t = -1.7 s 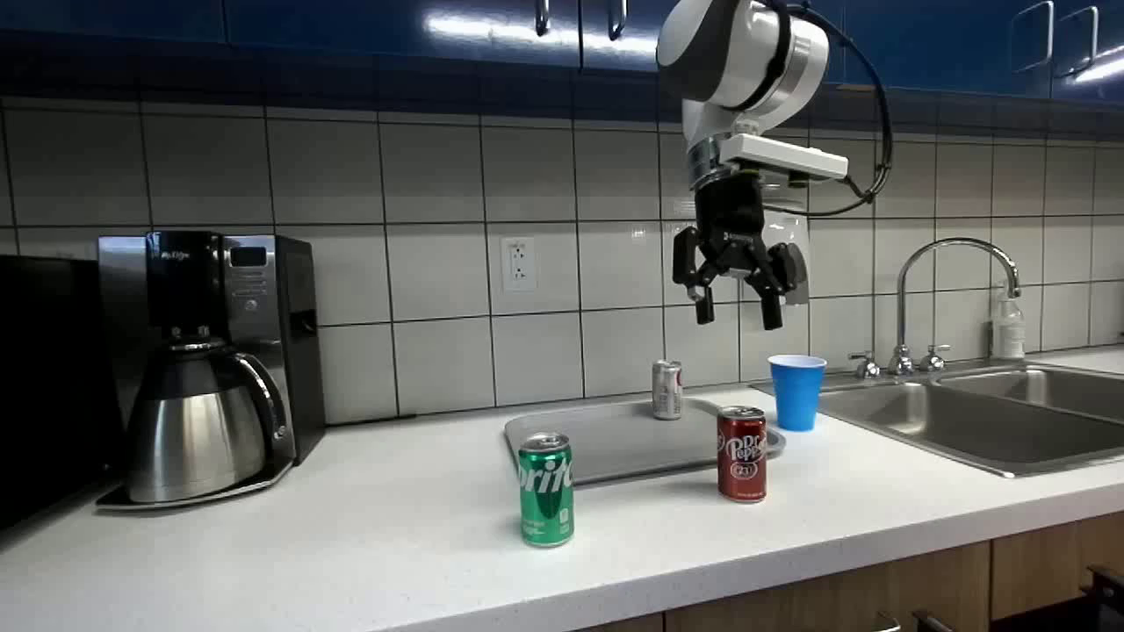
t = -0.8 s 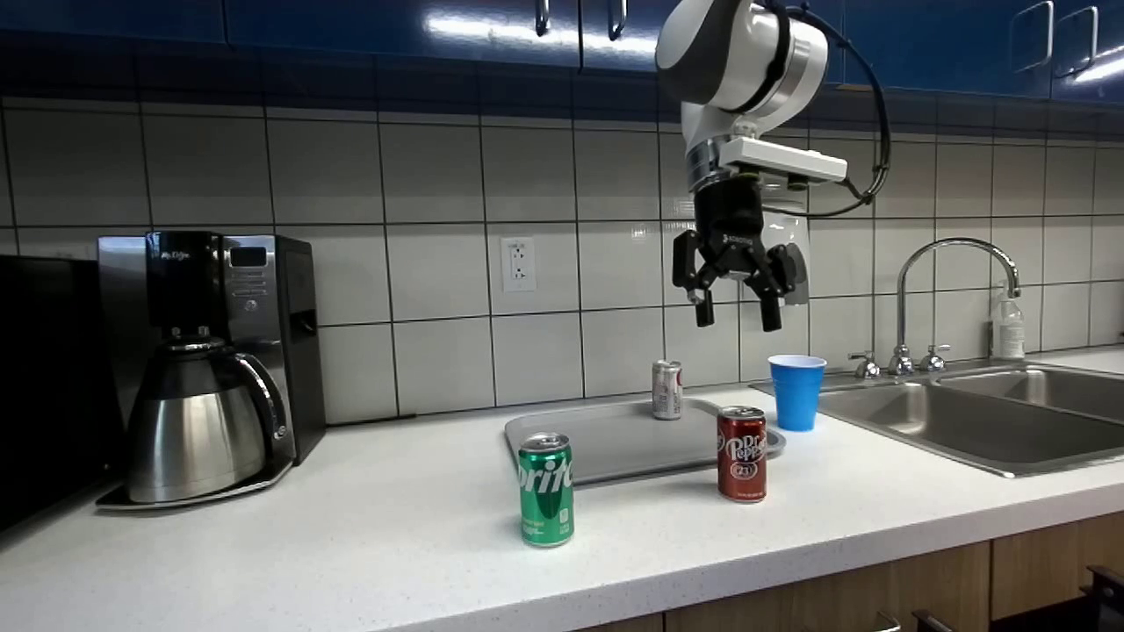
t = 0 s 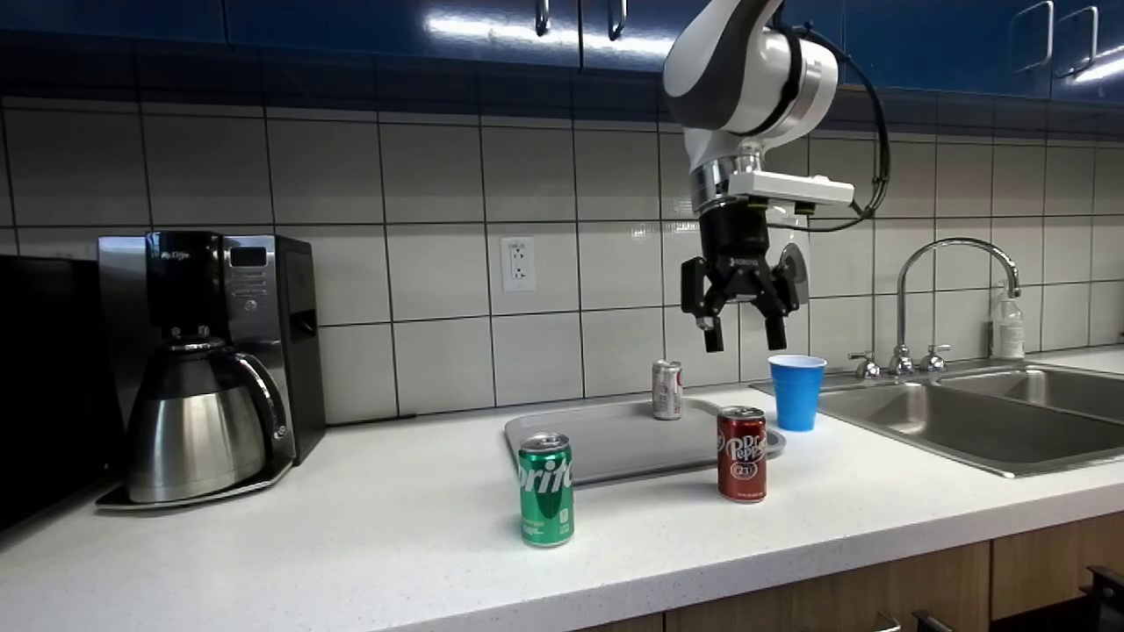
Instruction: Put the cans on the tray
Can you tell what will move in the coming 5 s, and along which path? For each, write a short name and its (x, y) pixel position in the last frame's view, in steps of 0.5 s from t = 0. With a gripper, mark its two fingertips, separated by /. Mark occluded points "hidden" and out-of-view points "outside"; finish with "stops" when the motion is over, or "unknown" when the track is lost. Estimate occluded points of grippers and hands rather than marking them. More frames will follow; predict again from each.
red Dr Pepper can: (741, 455) (741, 455) (741, 455) (741, 455) (741, 455) (741, 455) (739, 451) (732, 443) (723, 432) (707, 414) (694, 399)
gripper: (775, 349)/(720, 351) (786, 366)/(734, 376) (787, 382)/(736, 396) (786, 403)/(733, 418) (783, 420)/(730, 438) (774, 433)/(722, 451) (765, 447)/(729, 460) (763, 446)/(728, 458) (747, 426)/(712, 437) (733, 409)/(699, 419) (715, 396)/(680, 404)

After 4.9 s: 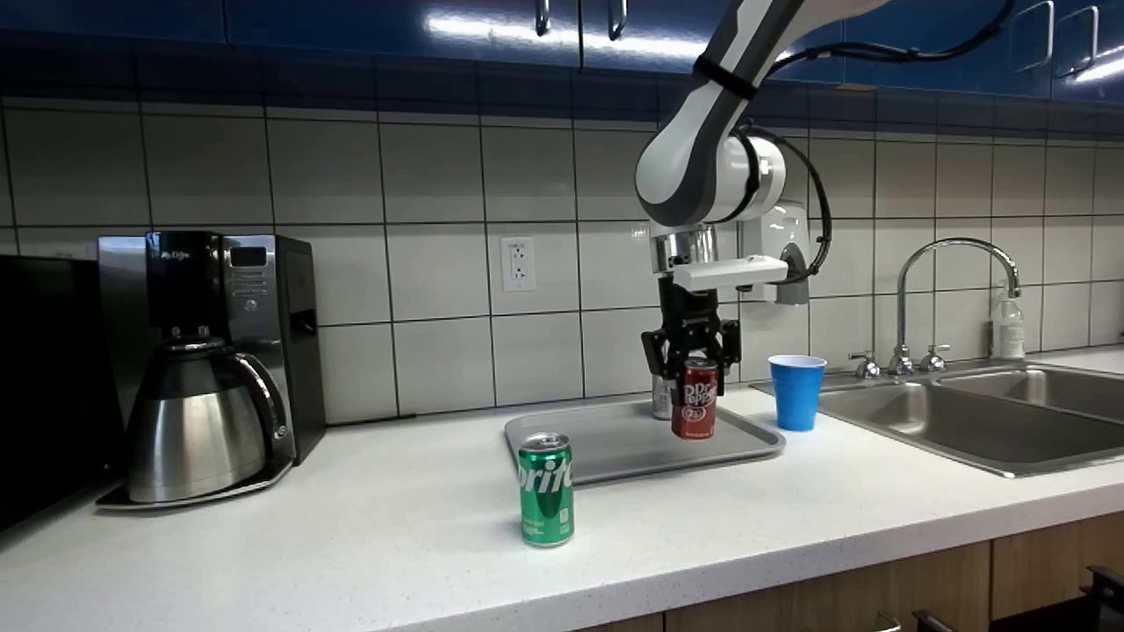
gripper: (716, 396)/(682, 404) (714, 402)/(680, 410) (712, 406)/(680, 414) (714, 401)/(670, 411) (712, 394)/(665, 404) (716, 376)/(667, 386) (729, 359)/(679, 370) (730, 353)/(679, 365) (719, 350)/(668, 362) (693, 355)/(643, 368) (656, 364)/(601, 377)

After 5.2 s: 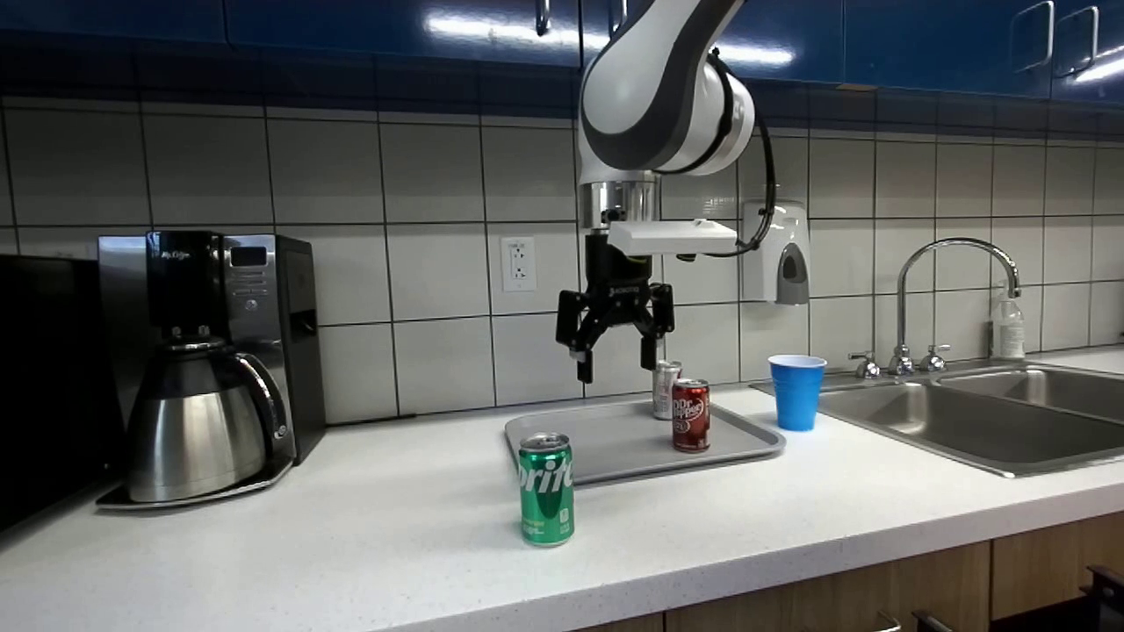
gripper: (645, 367)/(590, 380) (626, 376)/(571, 389) (603, 378)/(546, 392) (590, 398)/(532, 415) (577, 423)/(522, 445) (561, 444)/(505, 470) (556, 447)/(501, 474) (564, 453)/(512, 483) (559, 469)/(521, 493) (556, 471)/(522, 493) (548, 458)/(514, 478)

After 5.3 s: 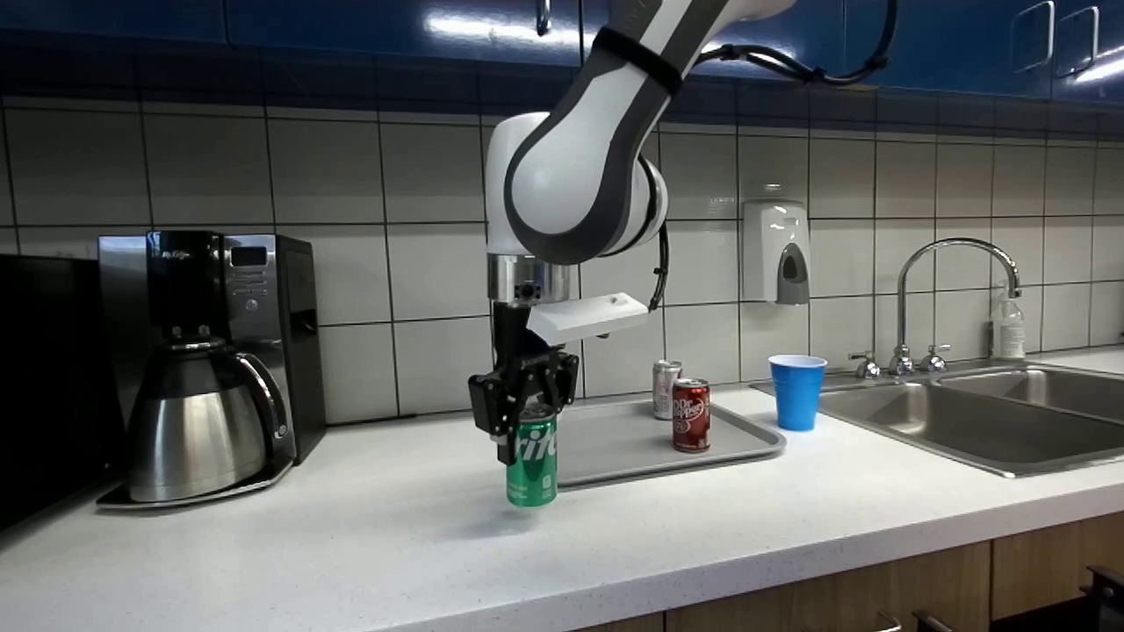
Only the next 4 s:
green Sprite can: (532, 455) (544, 435) (562, 422) (578, 419) (593, 425) (601, 432) stops
gripper: (544, 441)/(510, 459) (556, 422)/(522, 437) (575, 410)/(541, 423) (591, 406)/(559, 418) (605, 415)/(574, 428) (615, 408)/(571, 427) (611, 398)/(564, 416) (601, 370)/(554, 385) (607, 346)/(560, 362)

